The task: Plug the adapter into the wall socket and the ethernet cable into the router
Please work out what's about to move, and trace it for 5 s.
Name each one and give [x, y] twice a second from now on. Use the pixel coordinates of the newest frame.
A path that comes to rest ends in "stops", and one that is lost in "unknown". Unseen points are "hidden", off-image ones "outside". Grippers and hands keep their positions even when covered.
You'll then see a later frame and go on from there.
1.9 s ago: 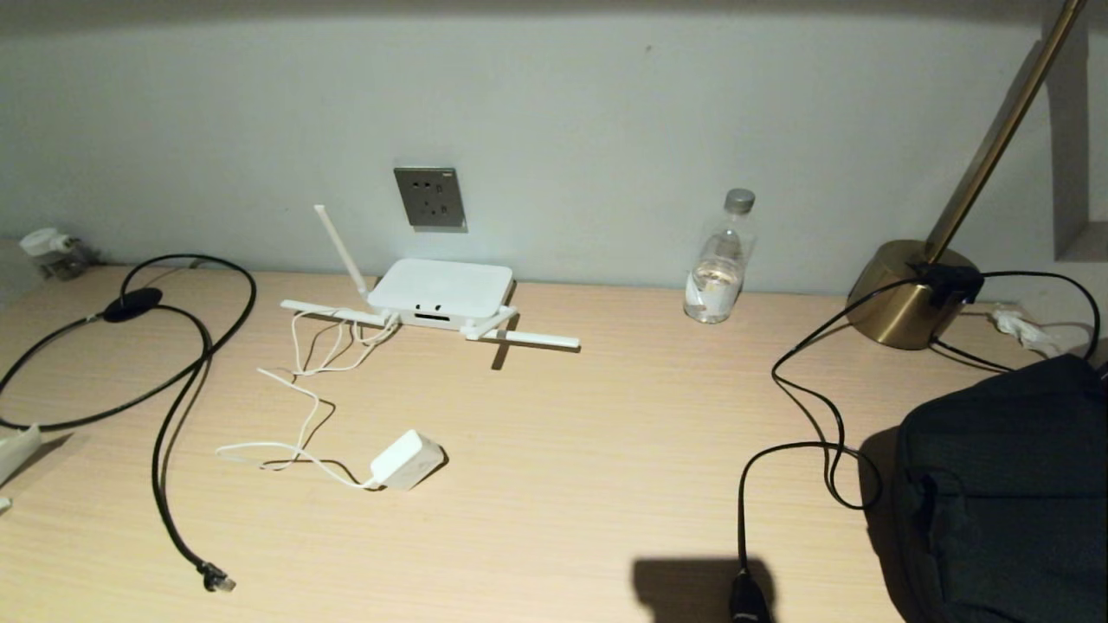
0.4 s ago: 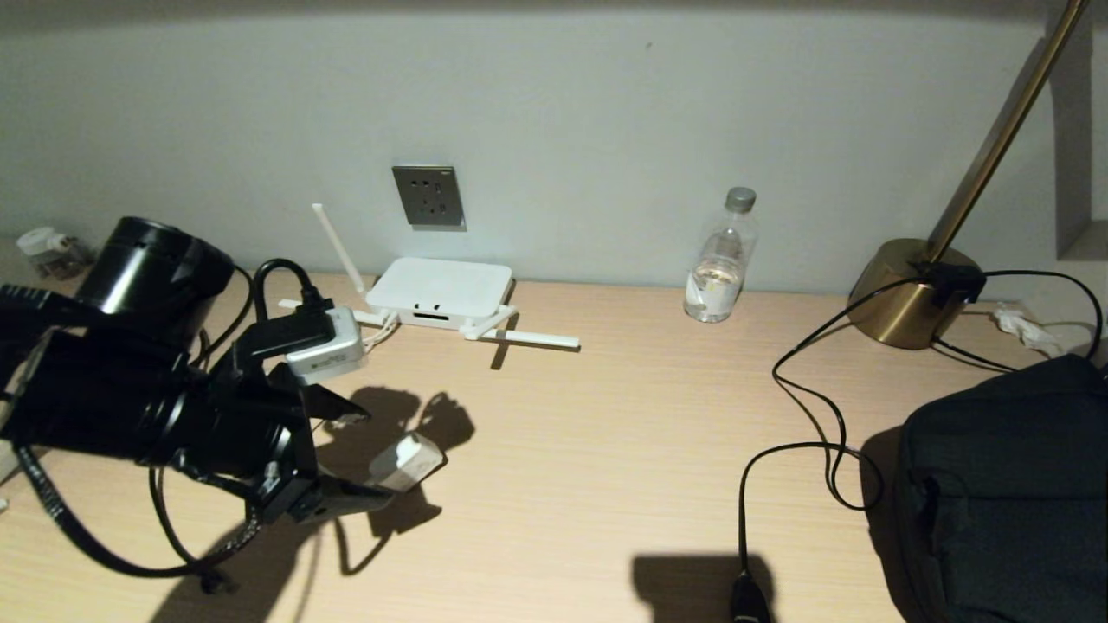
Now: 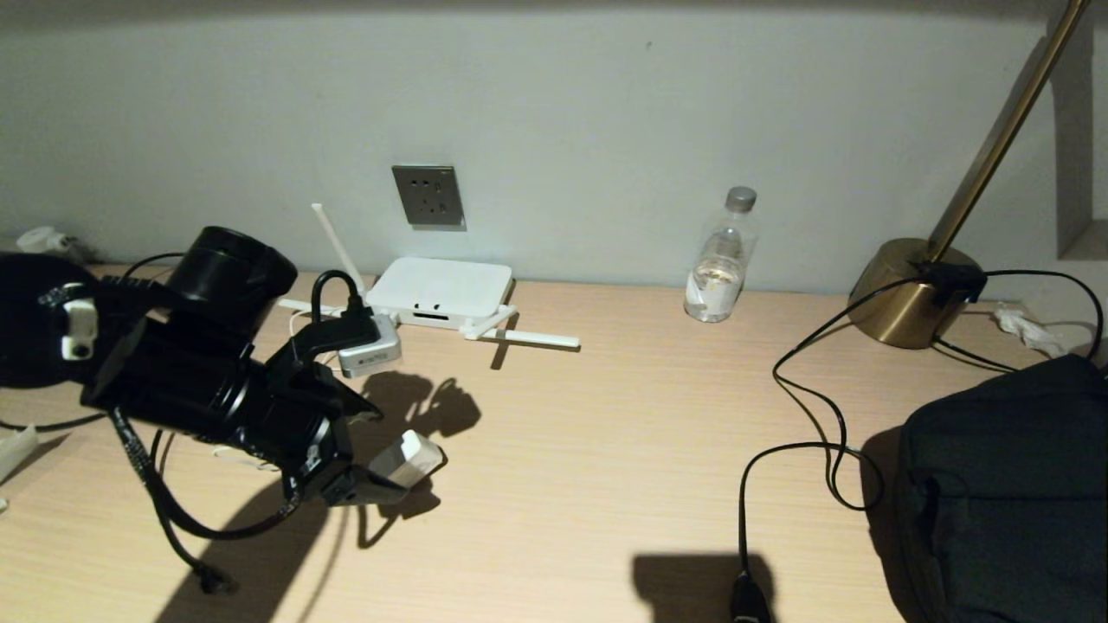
white power adapter: [407, 460] [407, 460] [407, 460] [407, 460] [407, 453] [404, 398] [378, 302] [385, 274] [391, 245] [398, 220] [407, 212]
robot's left gripper: [358, 443] [369, 435] [379, 437] [385, 441] [391, 437] [397, 377] [352, 286] [364, 241] [385, 222] [389, 218] [400, 204]

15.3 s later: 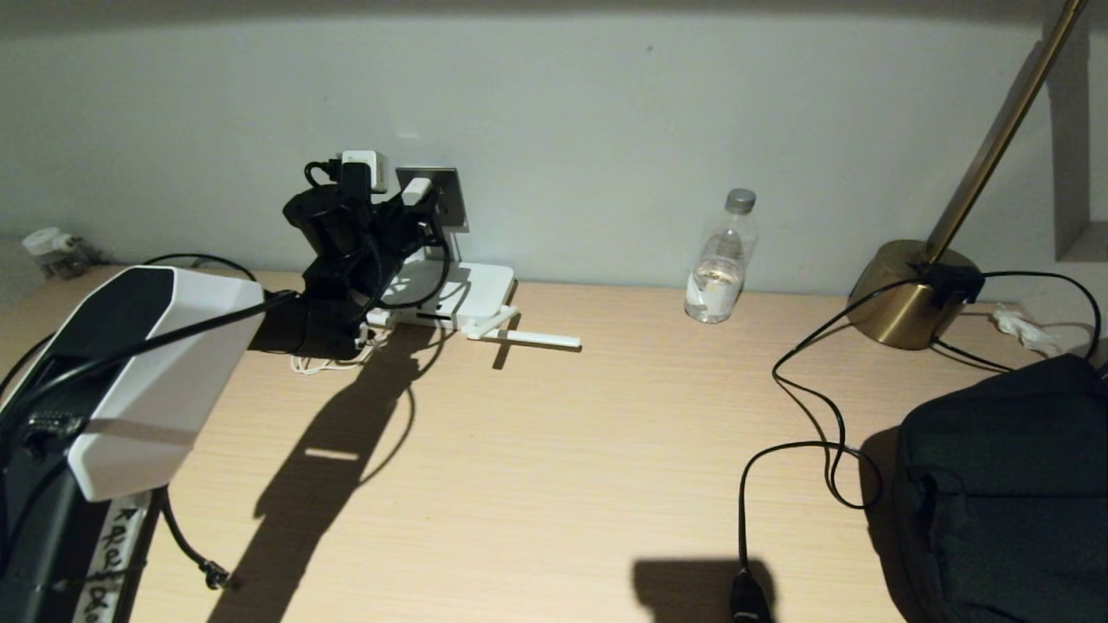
robot's left gripper: [420, 200] [420, 200] [421, 199] [421, 200] [422, 202] [415, 199] [398, 212] [347, 182] [230, 146] [162, 290] [50, 424]

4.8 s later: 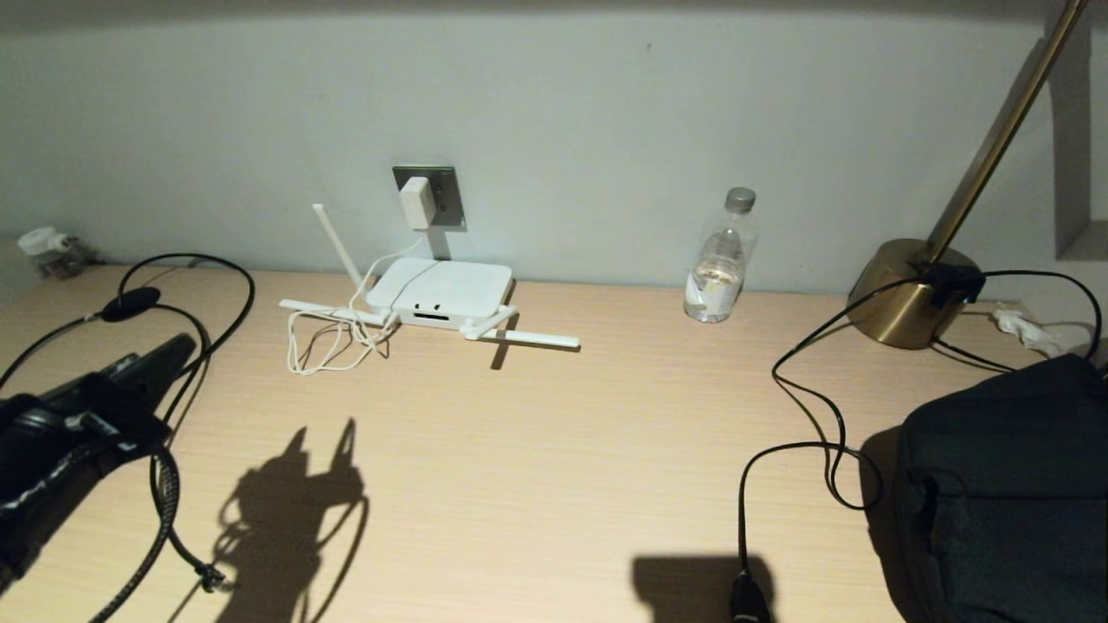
robot's left gripper: [120, 364] outside outside outside [40, 476] [140, 512] [132, 584] [76, 619] outside [68, 602] [92, 591]

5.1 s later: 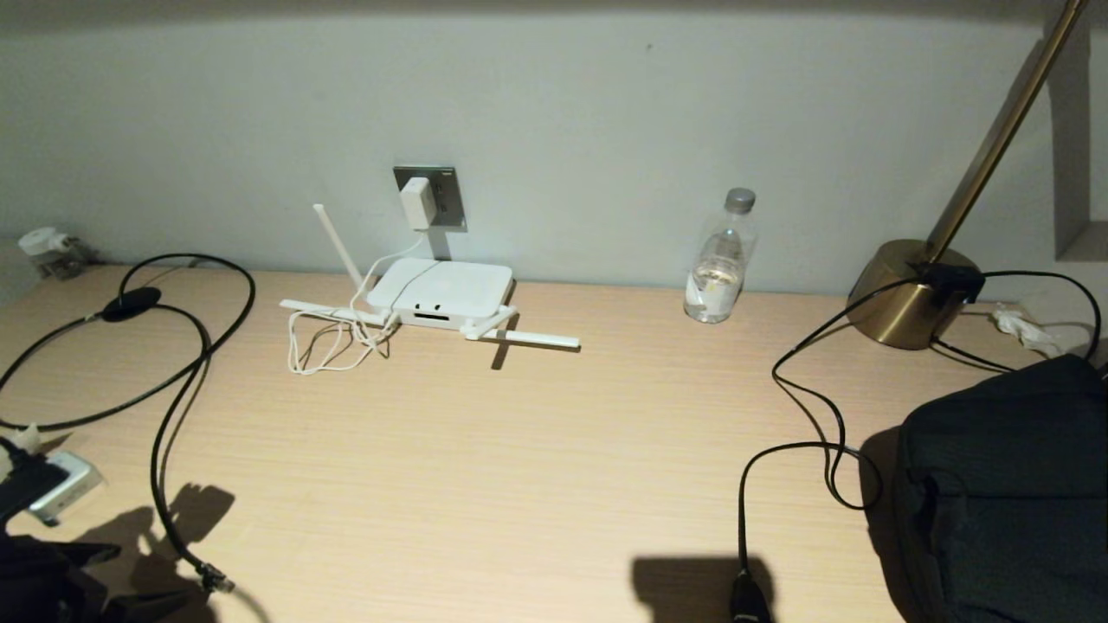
black ethernet cable: [152, 381] [156, 377] [161, 372] [171, 362] [177, 356] stops
robot's left gripper: [94, 589] [116, 566] [149, 528] [197, 469] [267, 398] [261, 385] [260, 439] [277, 429] [308, 449] [318, 453] [305, 452]

